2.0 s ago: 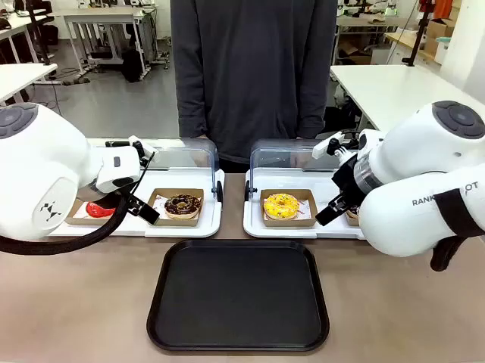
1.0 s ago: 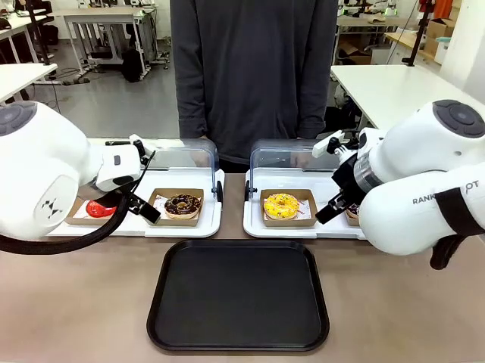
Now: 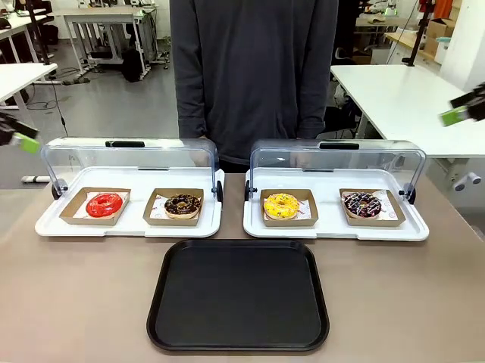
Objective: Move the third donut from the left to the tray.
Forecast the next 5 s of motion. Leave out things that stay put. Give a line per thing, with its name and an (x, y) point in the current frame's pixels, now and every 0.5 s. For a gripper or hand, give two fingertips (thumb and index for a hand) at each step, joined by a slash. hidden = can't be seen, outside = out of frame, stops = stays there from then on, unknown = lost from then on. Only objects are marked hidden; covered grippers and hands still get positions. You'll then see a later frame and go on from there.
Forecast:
human hand on the left: (207, 157)/(201, 166) (206, 157)/(200, 166) (205, 157)/(199, 166) (205, 157)/(199, 166) (205, 157)/(199, 166) (205, 157)/(199, 166) (206, 157)/(200, 166) (206, 157)/(200, 166) (205, 158)/(199, 167) (199, 158)/(193, 168) (191, 159)/(184, 169)
human hand on the right: (296, 157)/(301, 166) (295, 157)/(300, 166) (295, 157)/(300, 166) (294, 157)/(299, 166) (294, 157)/(299, 166) (294, 157)/(299, 166) (294, 157)/(299, 166) (289, 155)/(293, 166) (285, 110)/(283, 130) (287, 120)/(288, 143) (286, 123)/(287, 145)
robot's left gripper: (36, 152)/(36, 138) outside/(2, 137) outside/(13, 137) stops
robot's right gripper: (456, 108)/(448, 119) outside outside stops

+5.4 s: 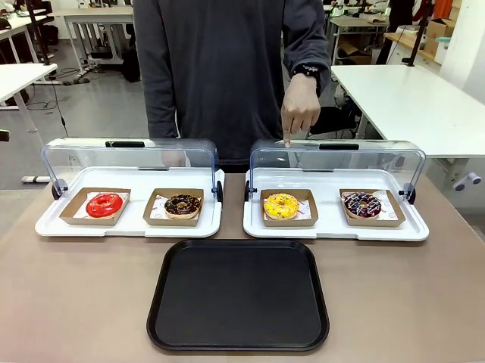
human hand on the left: (184, 160)/(177, 169) (198, 159)/(192, 168) (204, 159)/(198, 168) stops
robot's right gripper: outside (462, 106)/(474, 126) (388, 132)/(397, 163) (357, 169)/(358, 201) (355, 173)/(355, 205) (337, 180)/(339, 211) (310, 195)/(314, 224) (304, 200)/(310, 228) (307, 200)/(312, 227) (305, 199)/(309, 227) (304, 215)/(304, 219)

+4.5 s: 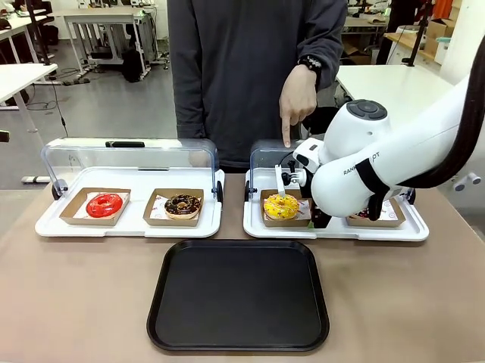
yellow sprinkled donut in cardboard box: (288, 207) (288, 207) (285, 205) (286, 203) (286, 201) (281, 190) (277, 201) (274, 211) (261, 231) (250, 257) (238, 275)
human hand on the right: (283, 122)/(287, 147) (283, 122)/(287, 147) (283, 122)/(287, 147) (281, 120)/(284, 142) (275, 118)/(276, 130) (302, 147)/(307, 160) outside outside outside (297, 157)/(302, 166) (297, 157)/(302, 166)
robot's right gripper: (305, 199)/(309, 227) (304, 215)/(304, 219) (304, 214)/(305, 224) (305, 222)/(305, 222) (304, 222)/(304, 222) (299, 209)/(299, 210) (301, 208)/(301, 208) (304, 227)/(304, 228) (287, 254)/(287, 255) (275, 285)/(275, 286) (265, 304)/(265, 305)

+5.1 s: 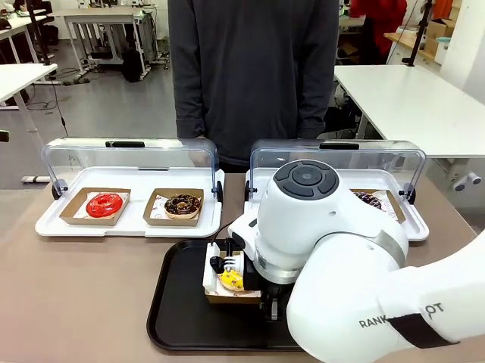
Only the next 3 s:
robot's right gripper: (263, 306)/(263, 307) (261, 310)/(261, 311) (262, 304)/(262, 318) (263, 276)/(262, 312) (277, 259)/(276, 304) (274, 262)/(274, 308) (274, 262)/(274, 308)

